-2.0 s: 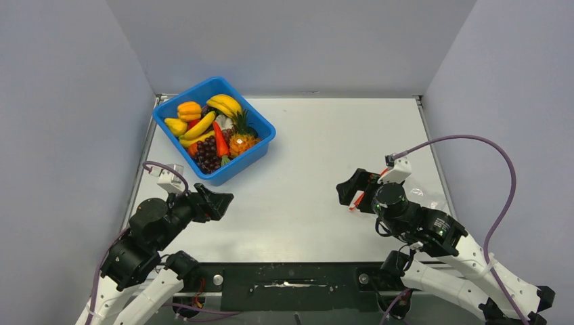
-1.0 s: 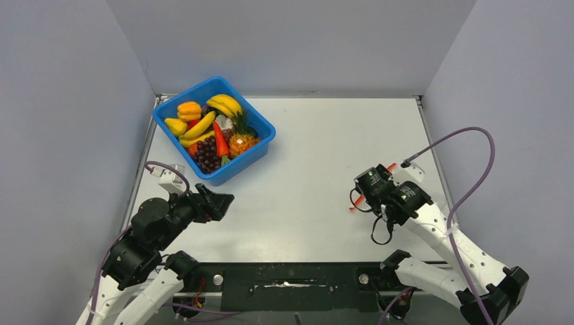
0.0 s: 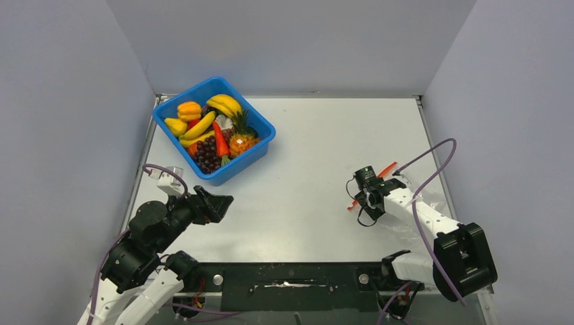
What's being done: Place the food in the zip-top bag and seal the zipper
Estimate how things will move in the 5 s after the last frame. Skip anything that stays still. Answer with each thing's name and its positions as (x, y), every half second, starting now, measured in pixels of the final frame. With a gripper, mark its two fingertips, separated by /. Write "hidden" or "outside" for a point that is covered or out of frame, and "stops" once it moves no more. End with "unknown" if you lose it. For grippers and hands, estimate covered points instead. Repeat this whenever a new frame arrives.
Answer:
clear zip-top bag with orange zipper: (401, 209) (400, 207) (361, 181) (311, 188) (291, 206) (275, 212) (271, 210) (286, 201) (268, 174) (261, 173) (261, 178)
robot's left gripper: (214, 195)/(232, 196) (217, 196)/(232, 197) (241, 196)/(248, 201) (253, 198)/(258, 214) (263, 199)/(265, 218) (266, 214)/(266, 218) (262, 211)/(262, 211) (260, 181)/(260, 181) (253, 173)/(253, 173) (249, 174)/(249, 174) (248, 178)/(248, 178)
robot's right gripper: (365, 203)/(372, 211) (368, 206)/(368, 206) (340, 195)/(340, 195) (313, 212)/(313, 212) (299, 227)/(299, 227) (289, 233)/(289, 233) (304, 200)/(316, 192) (319, 179)/(336, 174) (275, 196)/(288, 190) (243, 202)/(259, 195) (251, 197)/(257, 196)

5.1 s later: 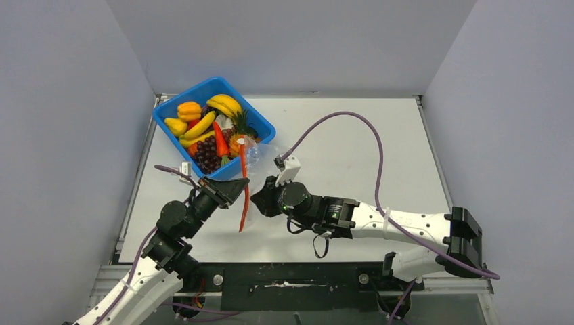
clear zip-top bag with orange zipper: (261, 179) (258, 184) (257, 181) (256, 182) (256, 182) (256, 181) (256, 186) (252, 189) (249, 195) (248, 196) (254, 191)
robot's right gripper: (254, 196)/(254, 196) (251, 202)/(259, 199) (241, 207)/(250, 204) (241, 205)/(247, 203) (237, 204)/(249, 201) (255, 199)/(255, 199) (254, 202)/(254, 202) (251, 207)/(251, 207) (250, 211)/(250, 211) (250, 211)/(250, 211) (251, 203)/(255, 201)

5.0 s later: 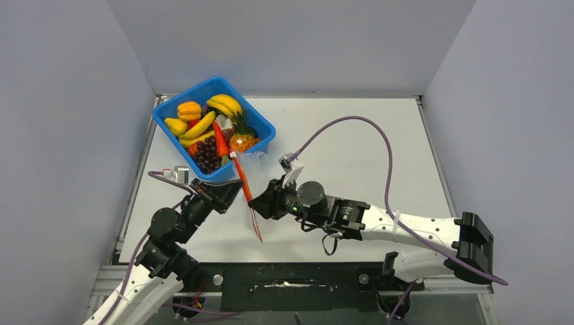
clear zip-top bag with orange zipper: (254, 191) (255, 188) (257, 187) (258, 188) (262, 189) (276, 191) (275, 192) (266, 189) (273, 184) (278, 185) (300, 184)
robot's left gripper: (243, 180)/(243, 180) (246, 183)/(246, 183) (245, 186)/(245, 186) (249, 187)/(249, 187) (244, 188)/(244, 188) (242, 185)/(242, 185) (247, 186)/(254, 190) (251, 187)/(255, 189) (243, 185)/(243, 185) (237, 181)/(252, 184) (224, 165)/(238, 164)
robot's right gripper: (251, 202)/(255, 200) (249, 197)/(253, 195) (256, 195)/(256, 195) (265, 193)/(270, 192) (272, 191)/(273, 190) (292, 186)/(292, 186) (282, 187)/(282, 187) (275, 187)/(275, 187) (293, 182)/(293, 182) (296, 185)/(296, 185) (307, 183)/(307, 183)

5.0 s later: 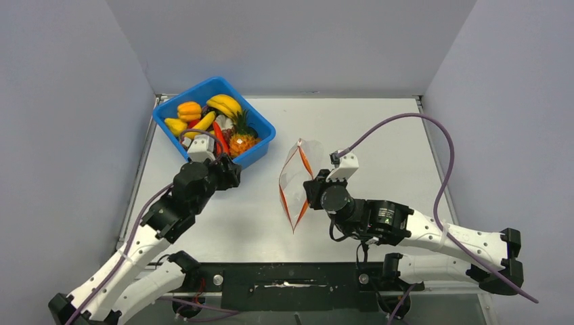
clear zip-top bag with orange zipper: (300, 184) (301, 185) (300, 188) (300, 189) (300, 189) (296, 191) (292, 192) (289, 193) (284, 191) (278, 188) (272, 187)
orange toy carrot: (221, 144) (221, 144) (221, 145) (222, 145) (221, 145) (219, 143) (217, 141) (215, 140) (224, 156) (233, 170) (234, 174)
robot's left gripper: (224, 166)/(239, 165) (207, 153)/(216, 150) (212, 144)/(222, 141) (217, 146)/(227, 142) (218, 146)/(228, 143) (219, 145)/(226, 143) (214, 139)/(220, 138) (212, 140)/(218, 139) (221, 153)/(226, 154) (234, 168)/(237, 170) (236, 173)/(239, 175)
robot's right gripper: (306, 183)/(306, 183) (306, 184)/(306, 184) (303, 187)/(303, 187) (304, 188)/(304, 188) (303, 189)/(303, 189) (301, 191)/(301, 191) (296, 191)/(296, 191) (291, 193)/(291, 193) (287, 191)/(287, 191) (276, 186)/(276, 186) (268, 186)/(268, 186)

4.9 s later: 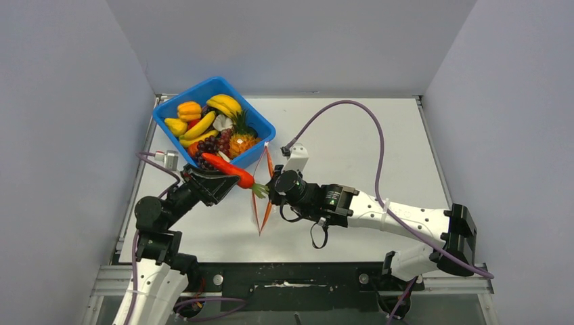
clear zip-top bag with orange zipper: (271, 188) (275, 186) (269, 185) (274, 187) (281, 188) (283, 187) (283, 190) (283, 192) (281, 185) (302, 201) (305, 203)
orange toy carrot: (235, 173) (231, 175) (234, 182) (247, 188) (261, 194) (269, 196) (274, 192) (287, 199) (277, 183) (313, 215) (311, 217)
robot's left gripper: (236, 172)/(239, 174) (232, 175)/(237, 177) (235, 181)/(239, 184) (249, 189)/(253, 192) (263, 198)/(268, 201) (259, 191)/(269, 196) (250, 185)/(259, 189) (255, 187)/(260, 188) (256, 183)/(256, 183) (253, 181)/(262, 185) (227, 166)/(251, 169)
robot's right gripper: (268, 186)/(268, 186) (263, 186)/(263, 186) (255, 182)/(255, 182) (255, 181)/(255, 181) (268, 184)/(268, 184) (268, 183)/(268, 183) (273, 183)/(273, 183) (274, 182)/(274, 182) (304, 185)/(304, 185) (303, 186)/(303, 186) (310, 190)/(310, 190)

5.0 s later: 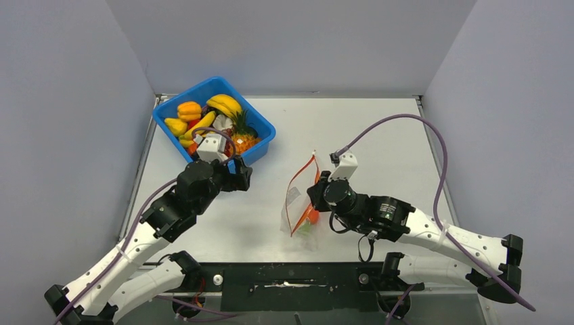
clear zip-top bag with orange zipper: (305, 203) (303, 201) (308, 201) (312, 203) (311, 204) (308, 205) (304, 204) (299, 203) (292, 202) (285, 200) (280, 199)
orange toy carrot: (311, 217) (310, 214) (315, 214) (319, 216) (320, 216) (317, 218) (314, 218) (308, 218) (301, 217) (296, 217) (290, 216)
dark purple grape bunch: (207, 155) (207, 155) (207, 155) (208, 156) (208, 156) (208, 156) (209, 152) (221, 158) (240, 170) (255, 174) (263, 178)
robot's left gripper: (226, 165)/(250, 168) (195, 150)/(221, 148) (189, 149)/(208, 145) (196, 147)/(214, 144) (203, 145)/(211, 143) (201, 138)/(204, 138) (202, 134)/(204, 133) (220, 136)/(223, 136) (239, 148)/(241, 149) (249, 150)/(250, 151) (258, 154)/(259, 155)
robot's right gripper: (310, 190)/(310, 190) (309, 190)/(309, 190) (315, 188)/(315, 188) (318, 189)/(318, 189) (314, 191)/(314, 191) (312, 192)/(312, 192) (309, 191)/(309, 191) (300, 189)/(300, 189) (291, 186)/(291, 186) (284, 186)/(284, 186) (281, 184)/(281, 184)

